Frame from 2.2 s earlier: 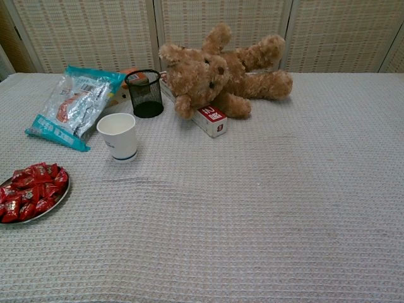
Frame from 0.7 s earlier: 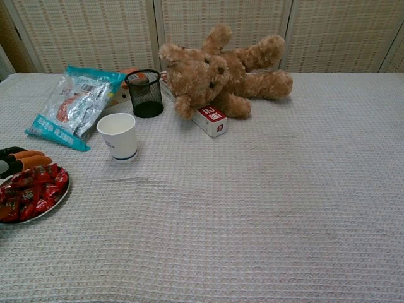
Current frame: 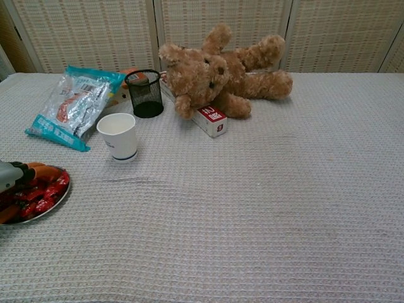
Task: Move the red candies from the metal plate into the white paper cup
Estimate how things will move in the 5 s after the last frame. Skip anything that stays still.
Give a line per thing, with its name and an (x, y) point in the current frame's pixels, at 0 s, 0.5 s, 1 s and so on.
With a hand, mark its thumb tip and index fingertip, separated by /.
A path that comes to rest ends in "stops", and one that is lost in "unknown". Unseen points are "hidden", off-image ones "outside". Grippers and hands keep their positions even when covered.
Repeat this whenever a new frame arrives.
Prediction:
red wrapped candy: (28, 210) (35, 211) (36, 211) (37, 215) (40, 230) stops
red wrapped candy: (40, 191) (36, 194) (36, 194) (39, 187) (48, 166) (85, 138) (118, 125) (124, 123) (129, 121) (128, 119) hidden
red wrapped candy: (34, 181) (24, 185) (22, 184) (24, 175) (30, 153) (68, 126) (103, 115) (112, 113) (119, 110) (120, 110) hidden
red wrapped candy: (25, 195) (20, 197) (16, 195) (14, 187) (20, 165) (58, 136) (96, 122) (106, 120) (110, 119) (114, 118) hidden
five-fingered robot hand: (20, 207)/(60, 175) (27, 206)/(47, 188) (27, 206)/(41, 188) (27, 197)/(45, 182) (45, 170)/(52, 162) (82, 141)/(88, 135) (116, 128)/(120, 123) (123, 125)/(126, 121) (126, 124)/(131, 120) (122, 122)/(132, 117) (101, 122)/(120, 106)

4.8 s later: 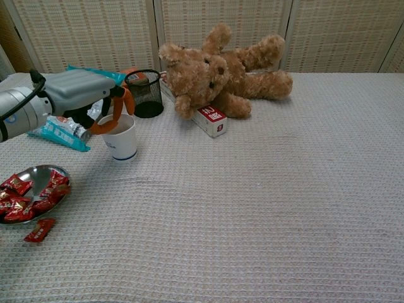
red wrapped candy: hidden hidden hidden hidden hidden hidden hidden hidden (121, 131) (128, 121) (125, 122)
five-fingered robot hand: (117, 122)/(131, 114) (77, 122)/(104, 94) (0, 208)/(4, 169) outside outside outside outside outside (114, 137)/(118, 126) (124, 127)/(126, 117) (115, 122)/(135, 94)

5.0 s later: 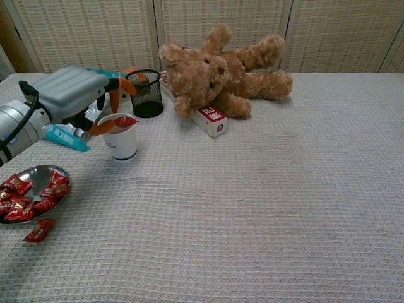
red wrapped candy: hidden hidden hidden hidden hidden hidden hidden (77, 137) (133, 122) (125, 121) (125, 128)
five-fingered robot hand: (115, 122)/(135, 94) (73, 158)/(102, 127) (23, 215)/(50, 177) (0, 256)/(14, 221) outside outside outside (83, 143)/(87, 135) (137, 128)/(141, 121) (129, 126)/(136, 114) (119, 133)/(146, 95)

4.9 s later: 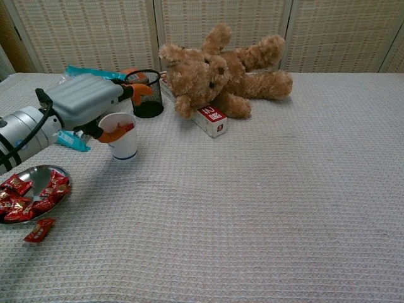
red wrapped candy: (40, 230) (40, 230) (40, 230) (40, 230) (27, 234) (24, 225) (60, 170) (98, 132) (112, 112) (118, 117) (122, 128)
five-fingered robot hand: (126, 129)/(152, 93) (90, 147)/(124, 101) (30, 238)/(70, 199) (34, 250)/(65, 222) (34, 241)/(46, 230) (33, 232)/(40, 223) (68, 178)/(72, 171) (103, 140)/(108, 134) (117, 120)/(120, 114) (124, 125)/(126, 117) (124, 125)/(138, 110)

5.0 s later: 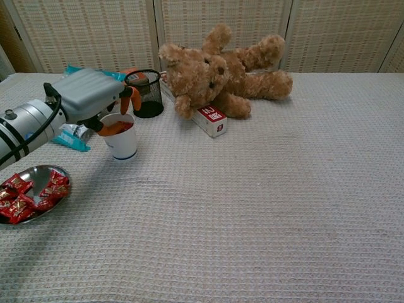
red wrapped candy: (57, 191) (57, 191) (57, 191) (57, 191) (57, 191) (56, 191) (53, 191) (49, 194) (41, 197) (38, 193) (40, 161)
five-fingered robot hand: (124, 125)/(138, 110) (121, 127)/(144, 96) (118, 126)/(145, 85) (70, 160)/(104, 112) (38, 207)/(77, 158) (43, 216)/(73, 182) (46, 211)/(68, 191) (44, 208)/(58, 193) (43, 205)/(50, 193) (43, 200)/(47, 189) (47, 168)/(49, 157)

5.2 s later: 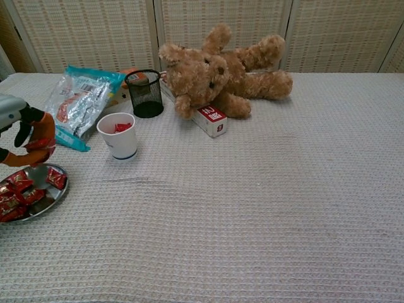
red wrapped candy: (40, 145) (108, 108) (121, 111) (113, 127) stops
five-fingered robot hand: (49, 153)/(50, 142) (115, 116)/(117, 106) (128, 115)/(134, 102) (127, 117)/(149, 86) (106, 126)/(132, 89) (31, 182)/(66, 135) (1, 211)/(43, 169) (6, 209)/(36, 189) (11, 208)/(27, 194) (15, 206)/(28, 193) (20, 202)/(33, 190)

